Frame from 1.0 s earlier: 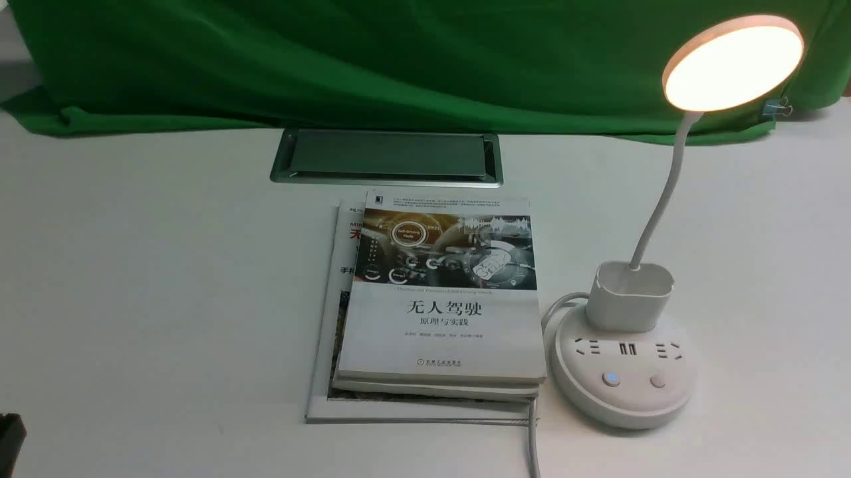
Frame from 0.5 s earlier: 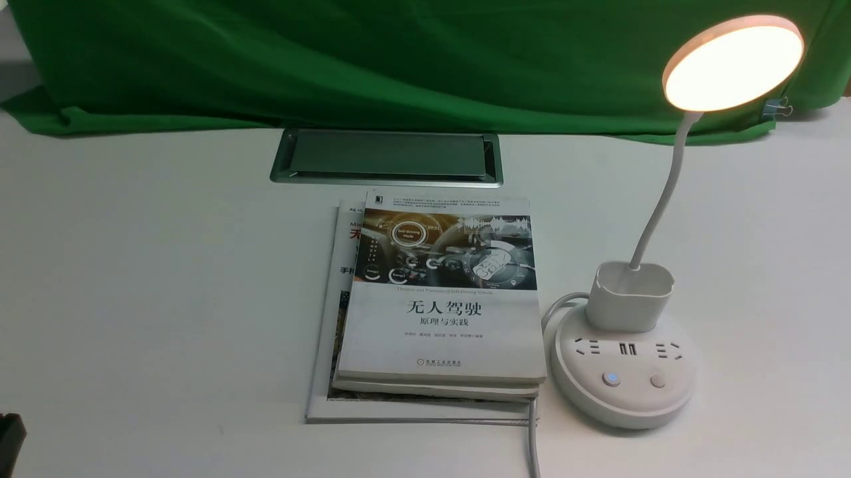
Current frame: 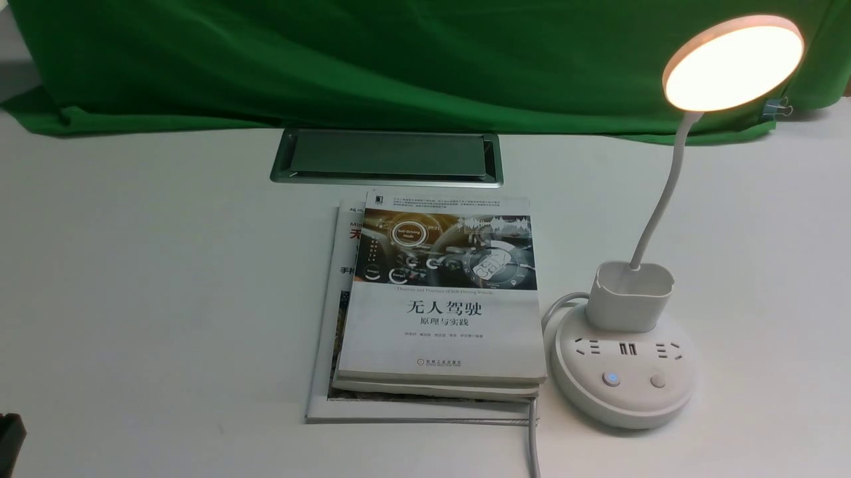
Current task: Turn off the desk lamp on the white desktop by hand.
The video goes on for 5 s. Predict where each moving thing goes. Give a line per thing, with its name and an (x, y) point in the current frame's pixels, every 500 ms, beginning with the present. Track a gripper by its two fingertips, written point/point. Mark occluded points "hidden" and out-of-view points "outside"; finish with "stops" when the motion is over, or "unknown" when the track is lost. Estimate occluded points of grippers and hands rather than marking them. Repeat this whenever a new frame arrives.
robot's right gripper: outside outside outside (721, 386)/(727, 385) (668, 375)/(674, 374) (656, 368)/(660, 368) (656, 370)/(661, 369) (654, 380)/(659, 379) (660, 354)/(664, 353) (652, 377)/(656, 376) (695, 363)/(700, 362)

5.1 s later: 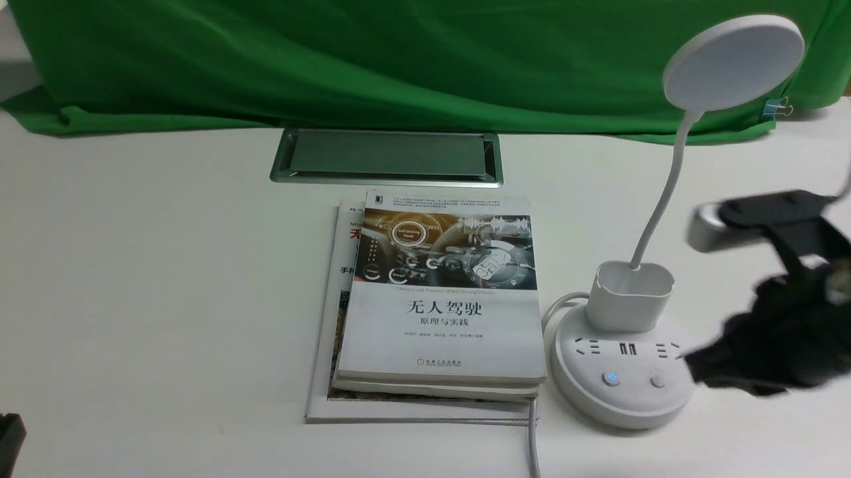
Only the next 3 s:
robot's right gripper: (706, 369)/(711, 368) (784, 351)/(791, 349) outside outside stops

